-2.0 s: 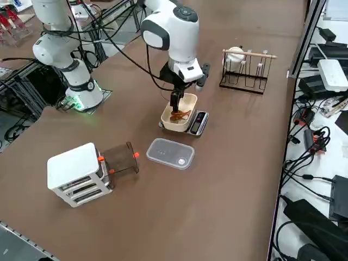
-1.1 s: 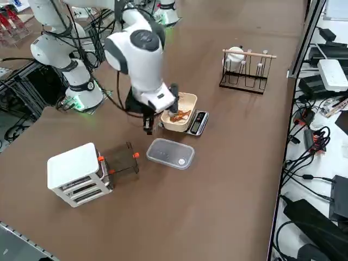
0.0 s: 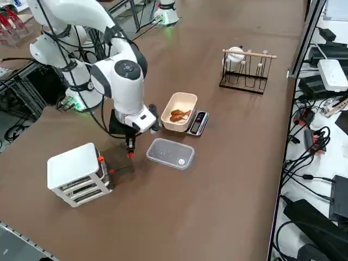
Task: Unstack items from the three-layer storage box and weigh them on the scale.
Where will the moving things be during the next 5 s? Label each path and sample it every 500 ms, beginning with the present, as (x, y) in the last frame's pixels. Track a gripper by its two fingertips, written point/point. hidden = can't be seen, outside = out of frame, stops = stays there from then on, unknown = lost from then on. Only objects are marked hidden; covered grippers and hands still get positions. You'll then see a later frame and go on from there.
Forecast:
translucent dark drawer with orange knob: (114, 160) (104, 164) (95, 168) (90, 170) stops
gripper: (131, 150)/(131, 150) (117, 158)/(117, 158) (110, 161)/(110, 161) (106, 163)/(106, 162) (107, 162)/(107, 162) (123, 157)/(123, 156) (126, 166)/(125, 159) (119, 175)/(118, 168) (115, 176)/(114, 169) stops

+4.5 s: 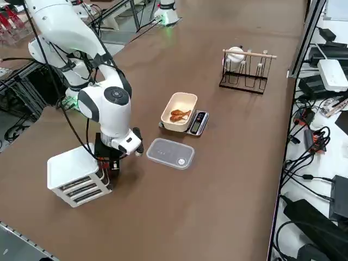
translucent dark drawer with orange knob: (96, 177) (96, 177) (96, 177) (96, 177) (97, 177) (102, 175) (106, 174) (111, 172) (118, 169) (122, 168) (123, 168)
toy fried chicken wing: hidden hidden hidden hidden hidden hidden hidden (115, 172) (120, 170) (125, 168) (125, 168)
gripper: (113, 177)/(113, 170) (113, 177)/(112, 170) (113, 177)/(113, 171) (113, 178)/(113, 172) (113, 176)/(113, 174) (113, 176)/(113, 174) (117, 175)/(116, 173) (132, 169)/(132, 167) (138, 167)/(138, 165) (142, 164)/(142, 162) (154, 164)/(150, 153)

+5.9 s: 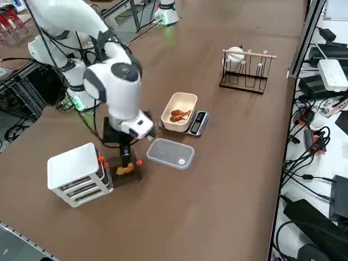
toy fried chicken wing: (125, 169) (125, 170) (125, 170) (124, 169) (122, 168) (141, 141) (160, 114) (169, 111) (175, 115) (180, 119) (180, 119)
gripper: (125, 167)/(123, 155) (126, 172)/(125, 162) (126, 175)/(125, 164) (126, 177)/(125, 167) (125, 173)/(124, 165) (135, 154)/(134, 145) (160, 119)/(161, 110) (178, 105)/(180, 96) (177, 111)/(182, 94) (157, 130)/(157, 123) (145, 143)/(145, 143)

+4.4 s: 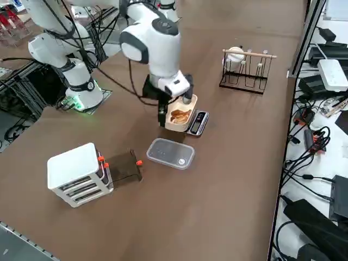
translucent dark drawer with orange knob: (123, 168) (123, 168) (123, 168) (117, 170) (111, 173) (106, 174) (101, 176) (97, 177) stops
gripper: (163, 125)/(164, 115) (145, 139)/(145, 139) (145, 150)/(145, 150) (140, 158)/(140, 157) (129, 164)/(129, 163) (116, 169)/(116, 169) (112, 170)/(112, 169) (112, 169)/(112, 169) (112, 169)/(111, 169) (114, 160)/(114, 160) (149, 130)/(149, 129)

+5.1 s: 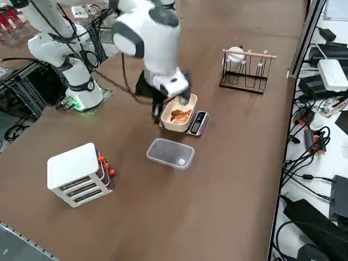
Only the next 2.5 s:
gripper: (158, 121)/(159, 120) (183, 96)/(188, 88) (178, 85)/(192, 69) (174, 72)/(188, 58) (172, 64)/(186, 50) (162, 30)/(175, 18)

